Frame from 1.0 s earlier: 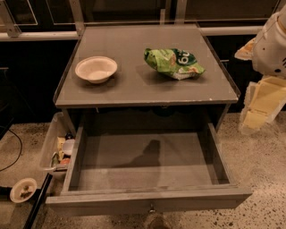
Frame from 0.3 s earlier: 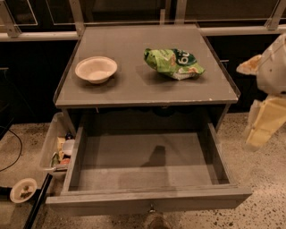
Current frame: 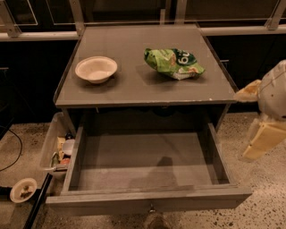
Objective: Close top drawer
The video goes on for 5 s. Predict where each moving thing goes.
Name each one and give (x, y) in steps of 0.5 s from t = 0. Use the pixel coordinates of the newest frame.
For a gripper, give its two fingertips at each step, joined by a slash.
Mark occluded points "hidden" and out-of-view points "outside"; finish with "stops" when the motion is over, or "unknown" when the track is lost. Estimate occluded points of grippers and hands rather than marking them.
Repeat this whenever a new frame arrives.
grey top drawer: (148, 165) (148, 165) (148, 165) (148, 165) (148, 165) (148, 165) (148, 165) (148, 165) (148, 165) (148, 160) (147, 155)
robot gripper with yellow fingers: (234, 98)/(243, 159) (236, 148)/(242, 171) (234, 172)/(238, 181) (229, 183)/(231, 190) (224, 194)/(225, 199) (210, 206)/(212, 212) (203, 209)/(205, 216) (200, 210)/(202, 217) (200, 211)/(202, 218) (201, 196)/(211, 226) (196, 185)/(205, 213)

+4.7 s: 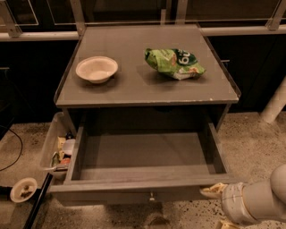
grey top drawer: (148, 158) (147, 153) (147, 147) (146, 142) (146, 137) (146, 137) (146, 133) (145, 128) stops
robot gripper with yellow fingers: (201, 191)/(214, 227) (194, 182)/(201, 204) (187, 173)/(187, 180) (188, 162)/(188, 166) (190, 154)/(190, 158) (189, 155)/(189, 159) (189, 142)/(191, 165) (190, 128)/(194, 172) (195, 124)/(198, 177) (201, 125)/(209, 181) (204, 111)/(216, 170)

